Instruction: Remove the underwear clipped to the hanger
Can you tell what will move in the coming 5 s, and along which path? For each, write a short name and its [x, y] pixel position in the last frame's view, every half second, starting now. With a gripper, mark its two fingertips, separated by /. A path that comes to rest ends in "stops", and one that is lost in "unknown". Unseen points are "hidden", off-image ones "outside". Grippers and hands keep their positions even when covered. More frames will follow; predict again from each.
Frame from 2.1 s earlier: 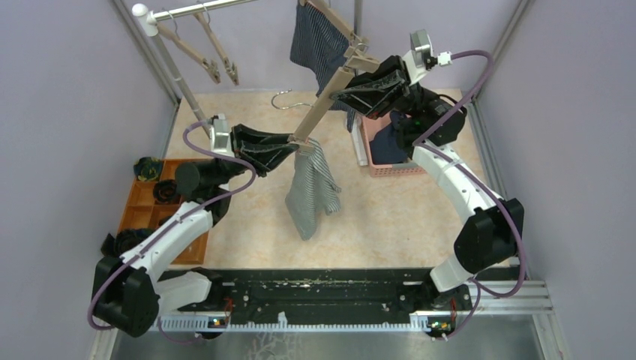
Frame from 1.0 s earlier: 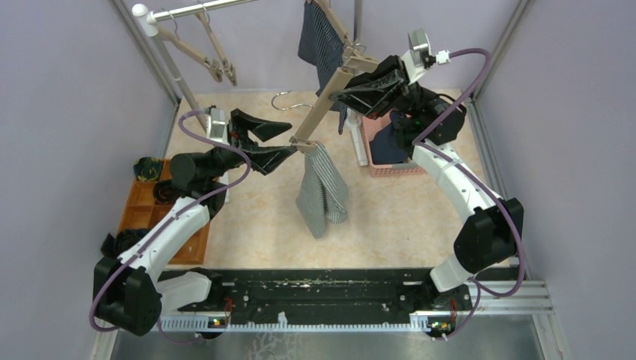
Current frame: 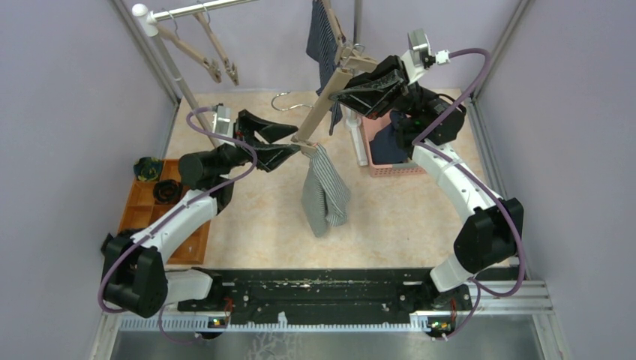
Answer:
grey striped underwear: [325, 192] [324, 188] [328, 213] stops
wooden clip hanger: [324, 103] [324, 103] [323, 101] [320, 102] [314, 102] [279, 86] [250, 74] [253, 81] [268, 56] [272, 46] [274, 43]
navy striped underwear: [324, 56] [326, 57] [329, 58] [327, 63] [325, 68] [323, 72] [322, 74] [322, 74] [322, 71] stops
robot's left gripper: [297, 128]/[299, 145] [302, 133]/[302, 142] [301, 133]/[300, 150] [304, 112]/[302, 140] [313, 126]/[313, 128] [302, 117]/[302, 118] [249, 90]/[250, 91] [257, 108]/[259, 107] [270, 82]/[271, 82] [273, 71]/[275, 71] [276, 110]/[278, 110]
robot's right gripper: [328, 90]/[328, 88] [328, 90]/[327, 88] [328, 87]/[327, 85] [326, 90]/[326, 88] [315, 92]/[315, 90] [310, 90]/[310, 79] [315, 88]/[323, 72] [321, 86]/[332, 72] [334, 104]/[347, 94] [347, 139]/[359, 130] [348, 138]/[360, 129]

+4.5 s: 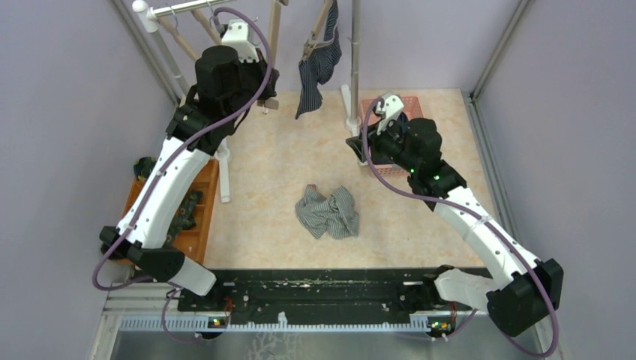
wooden clip hanger: [272, 46] [274, 43] [276, 40] [277, 37] [263, 28] [249, 20] [248, 18] [245, 18] [245, 22] [245, 29] [248, 33]
wooden clip hanger: [182, 43] [183, 44] [184, 46] [184, 48] [182, 47] [180, 47] [175, 48] [171, 48] [170, 50] [171, 53] [172, 54]
wooden clip hanger: [215, 39] [215, 40] [215, 42] [216, 43] [211, 42] [207, 42] [201, 43] [197, 43] [196, 45] stops
robot's left gripper: [273, 73]/[274, 73] [275, 111]/[277, 111] [278, 92]/[280, 92] [276, 64]/[278, 64] [263, 45]/[265, 45] [252, 32]/[253, 32] [252, 30]/[254, 30] [246, 29]/[248, 28] [250, 38]/[252, 38] [243, 49]/[273, 45] [234, 38]/[267, 33]
robot's right gripper: [347, 139]/[359, 130] [347, 138]/[360, 129] [353, 138]/[365, 129] [358, 147]/[371, 139] [362, 148]/[375, 139] [362, 149]/[375, 140] [362, 147]/[375, 139] [362, 148]/[374, 140] [361, 148]/[374, 139] [359, 149]/[372, 140] [355, 151]/[367, 142]

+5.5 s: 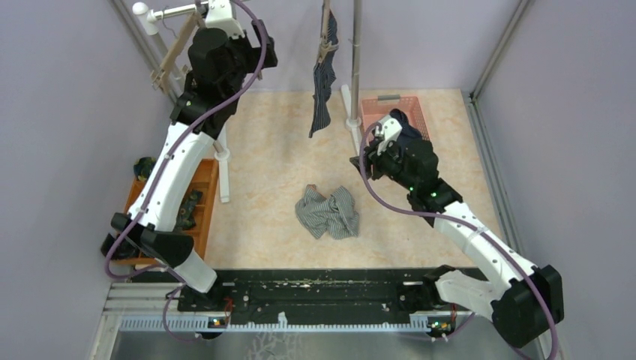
grey striped underwear: [328, 213] [328, 213] [328, 213] [328, 213] [335, 202] [362, 150] [388, 134] [396, 128] [391, 132] stops
robot's left gripper: [236, 45]/[270, 40] [246, 68]/[282, 66] [267, 70]/[304, 76] [291, 58]/[327, 66] [305, 42]/[327, 46] [292, 24]/[302, 25] [306, 12]/[313, 13] [310, 10]/[318, 11] [319, 8]/[329, 9] [321, 6]/[333, 7] [326, 11]/[337, 11]
robot's right gripper: [351, 158]/[362, 150] [343, 190]/[352, 183] [331, 206]/[340, 198] [332, 206]/[342, 199] [339, 201]/[340, 201] [378, 125]/[379, 125] [422, 89]/[423, 89] [410, 101]/[411, 101] [386, 107]/[416, 104] [384, 109]/[413, 106] [380, 109]/[410, 104]

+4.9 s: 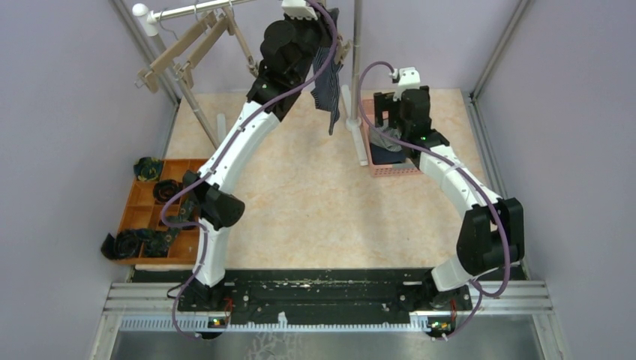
navy striped underwear: [326, 67] [329, 68] [325, 66] [315, 62] [317, 64] [320, 66] [325, 66] [327, 70] [326, 68] [309, 56] [303, 48]
wooden clip hanger: [331, 23] [333, 23] [329, 23] [318, 25] [320, 24] [323, 24] [329, 24] [332, 24] [332, 23] [314, 19] [308, 18]
robot's left gripper: [326, 9]/[337, 10] [326, 15]/[337, 15] [324, 17]/[336, 17] [308, 18]/[320, 18] [301, 15]/[313, 14] [308, 8]/[320, 9] [315, 4]/[327, 5] [321, 15]/[332, 15] [326, 18]/[336, 17] [308, 16]/[317, 14] [304, 15]/[312, 13]
robot's right gripper: [380, 110]/[410, 105] [384, 101]/[416, 96] [379, 54]/[414, 51] [363, 38]/[397, 33] [361, 51]/[393, 45] [363, 62]/[395, 55] [364, 67]/[397, 59] [368, 69]/[401, 61] [368, 74]/[401, 65] [370, 76]/[403, 68] [372, 78]/[406, 70]

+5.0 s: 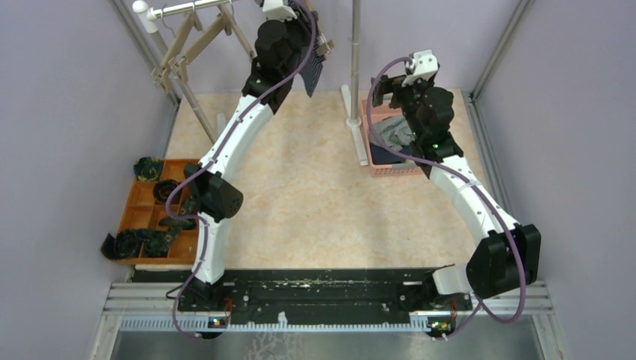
navy striped underwear: [303, 48] [281, 33] [291, 39] [294, 38] [295, 37] [303, 39] [310, 41] [312, 45] [303, 54] [299, 94] [296, 136]
wooden clip hanger: [308, 18] [293, 18] [302, 16] [300, 14] [295, 15] [298, 18] [300, 20] [299, 25] [289, 34] [291, 65] [294, 96]
robot's left gripper: [304, 15]/[312, 13] [298, 15]/[305, 13] [306, 9]/[316, 7] [300, 13]/[305, 12] [289, 14]/[295, 12] [296, 11]/[300, 11] [303, 10]/[303, 10] [304, 7]/[304, 7] [292, 12]/[293, 13] [287, 58]/[288, 58] [294, 100]/[294, 100]

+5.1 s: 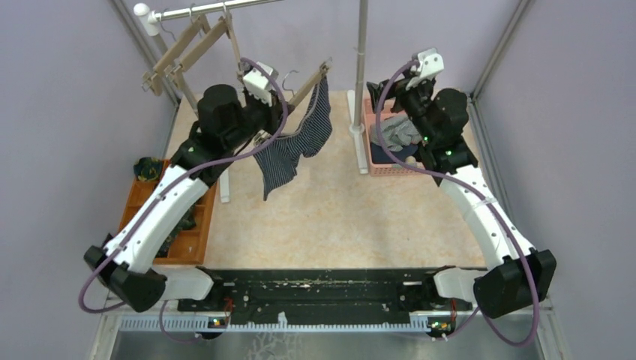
navy striped underwear: [295, 141] [305, 154] [317, 164] [324, 173] [321, 170] [324, 172] [325, 172] [319, 179] [293, 205] [287, 200] [305, 190]
wooden clip hanger: [294, 100] [301, 116] [309, 128] [316, 137] [311, 140] [315, 141] [317, 141] [319, 142] [319, 142] [316, 130] [316, 110]
robot's left gripper: [292, 106]/[292, 106] [294, 148]/[294, 148] [306, 141]/[307, 141] [309, 143]/[309, 143] [300, 145]/[300, 145] [307, 147]/[307, 148] [310, 146]/[310, 147] [312, 146]/[312, 147] [313, 147]/[313, 148] [306, 137]/[306, 137] [324, 115]/[324, 115]
robot's right gripper: [369, 82]/[402, 69] [355, 99]/[369, 68] [364, 133]/[358, 99] [365, 135]/[359, 103] [364, 135]/[358, 107] [364, 133]/[358, 109] [362, 133]/[357, 111] [359, 127]/[357, 117] [359, 125]/[358, 118] [357, 124]/[354, 90] [350, 93]/[352, 70]

